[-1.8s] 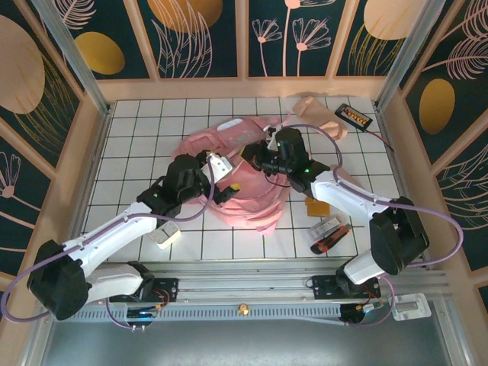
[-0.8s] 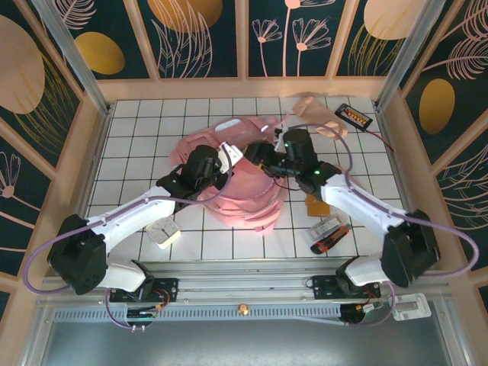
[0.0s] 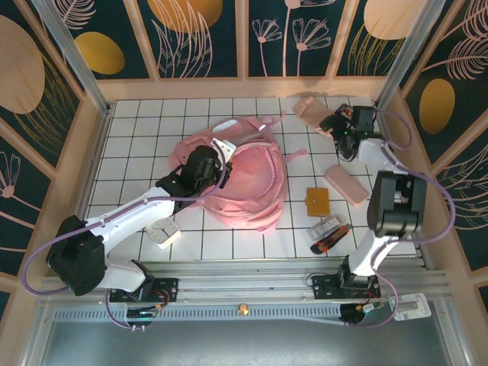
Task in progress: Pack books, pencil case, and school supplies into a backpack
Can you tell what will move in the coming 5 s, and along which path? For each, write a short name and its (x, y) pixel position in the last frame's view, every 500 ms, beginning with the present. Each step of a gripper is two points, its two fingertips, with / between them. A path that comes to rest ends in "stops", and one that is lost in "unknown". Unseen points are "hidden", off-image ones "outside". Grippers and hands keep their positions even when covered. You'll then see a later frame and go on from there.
peach cloth pouch: (319, 117) (319, 117) (319, 118) (305, 118) (293, 139) (282, 165) (268, 184) (248, 176) (231, 169) (230, 172) (228, 175)
robot's right gripper: (325, 127)/(342, 144) (335, 121)/(350, 137) (335, 120)/(345, 130) (329, 131)/(330, 131) (319, 133)/(320, 134) (322, 179)/(323, 180) (297, 181)/(298, 182) (269, 168)/(270, 168) (241, 165)/(242, 165) (234, 173)/(238, 176) (229, 172)/(245, 178)

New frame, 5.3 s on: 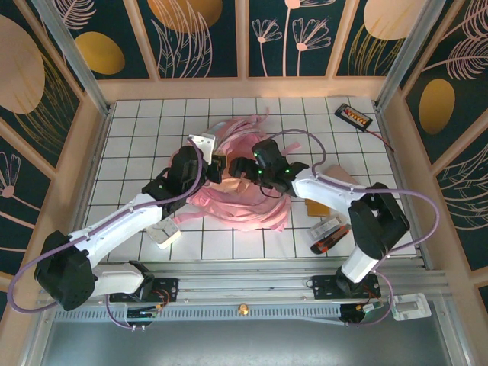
pink pencil case: (346, 185) (346, 185) (346, 185) (346, 185) (346, 185) (344, 184) (334, 178) (330, 176) (331, 177) (333, 172) (323, 160)
robot's left gripper: (221, 153)/(223, 153) (220, 153)/(222, 154) (219, 155)/(221, 155) (219, 158)/(221, 158) (216, 163)/(217, 163) stops
robot's right gripper: (235, 170)/(257, 175) (248, 168)/(273, 169) (311, 159)/(338, 166) (328, 163)/(357, 167) (354, 178)/(374, 197) (342, 176)/(358, 195) (301, 159)/(319, 173) (324, 164)/(349, 174) (325, 177)/(347, 179) (326, 178)/(344, 180) (319, 148)/(334, 155)

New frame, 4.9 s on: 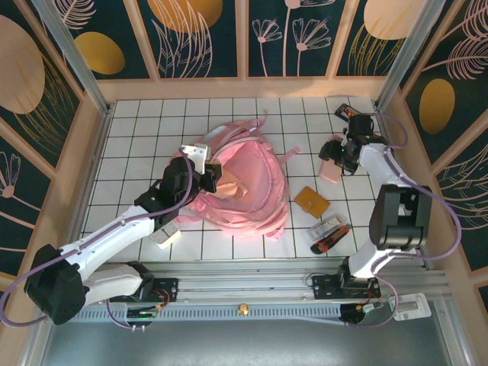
pink backpack: (233, 178) (234, 178) (235, 178) (236, 178) (236, 178) (236, 178) (236, 178) (234, 177) (233, 177) (231, 172) (232, 165)
pink pencil case: (332, 159) (283, 161) (257, 175) (252, 179) (239, 169) (243, 171) (248, 173) hidden hidden hidden hidden
robot's left gripper: (218, 162)/(219, 162) (219, 160)/(221, 160) (220, 157)/(222, 157) (221, 156)/(222, 157) (221, 157)/(223, 157) (221, 157)/(223, 157) (222, 157)/(229, 158) (206, 143)/(231, 146) (180, 179)/(198, 167) (178, 183)/(190, 167) (173, 184)/(188, 169)
robot's right gripper: (325, 157)/(341, 163) (277, 157)/(287, 164) (251, 170)/(260, 178) (246, 173)/(256, 183) (238, 155)/(250, 169) (253, 157)/(270, 166) (272, 175)/(293, 184) (275, 176)/(296, 185) (274, 198)/(293, 209) (284, 185)/(291, 190) (287, 147)/(291, 151)

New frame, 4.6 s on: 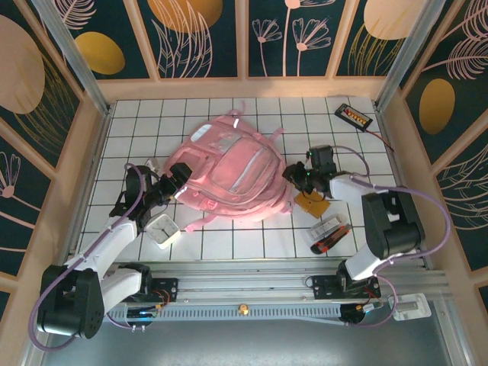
pink backpack: (231, 169) (232, 164) (233, 159) (234, 159) (236, 159) (238, 159) (239, 159) stops
robot's left gripper: (177, 183)/(189, 167) (170, 183)/(186, 169) (169, 181)/(184, 169) (168, 181)/(184, 170) (178, 178)/(184, 172) (185, 177)/(185, 177) (184, 178)/(189, 171) (184, 162)/(203, 167) (199, 172)/(209, 191) (199, 176)/(206, 194) (199, 162)/(207, 180)
robot's right gripper: (285, 175)/(289, 178) (290, 143)/(296, 147) (287, 148)/(298, 152) (262, 166)/(283, 167) (225, 197)/(249, 192) (219, 191)/(236, 189) (223, 192)/(238, 191) (245, 180)/(258, 186) (247, 177)/(258, 185) stops

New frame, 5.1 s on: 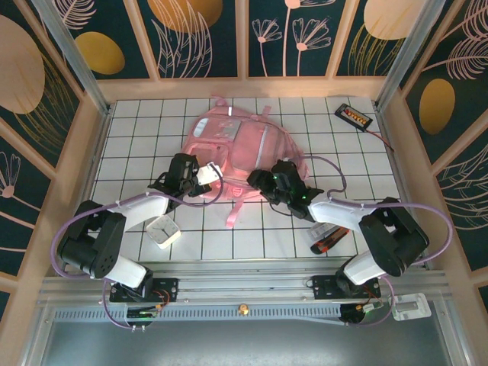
pink backpack: (241, 156) (243, 153) (245, 151) (248, 156) (250, 161) stops
robot's left gripper: (198, 160)/(208, 179) (202, 161)/(209, 180) (210, 164)/(210, 164) (215, 165)/(215, 165) (222, 170)/(222, 171) stops
robot's right gripper: (251, 179)/(262, 186) (263, 185)/(272, 193) (265, 185)/(276, 192) (243, 170)/(258, 170) (231, 182)/(243, 179) (233, 173)/(241, 171) (233, 169)/(237, 168) (236, 168)/(237, 167) (238, 168)/(245, 167) (237, 168)/(241, 167) (237, 171)/(240, 170)

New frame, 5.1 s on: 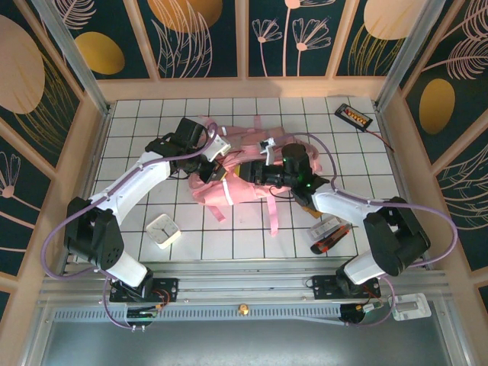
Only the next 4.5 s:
pink backpack: (251, 164) (250, 165) (249, 165) (249, 165) (249, 165) (249, 165) (251, 165) (251, 165) (246, 163) (240, 161)
robot's left gripper: (225, 171)/(225, 171) (224, 171)/(225, 171) (225, 172)/(225, 172) (225, 171)/(225, 171) (227, 171)/(227, 171) (229, 172)/(229, 172) (231, 175)/(231, 175) (229, 174)/(230, 174) (222, 170)/(223, 170) (213, 165)/(214, 165)
robot's right gripper: (236, 170)/(240, 170) (234, 171)/(237, 171) (232, 174)/(233, 174) (232, 172)/(235, 173) (233, 169)/(236, 171) (236, 170)/(237, 171) (243, 177)/(244, 178) (253, 181)/(254, 181) (266, 181)/(267, 181) (281, 183)/(281, 183)

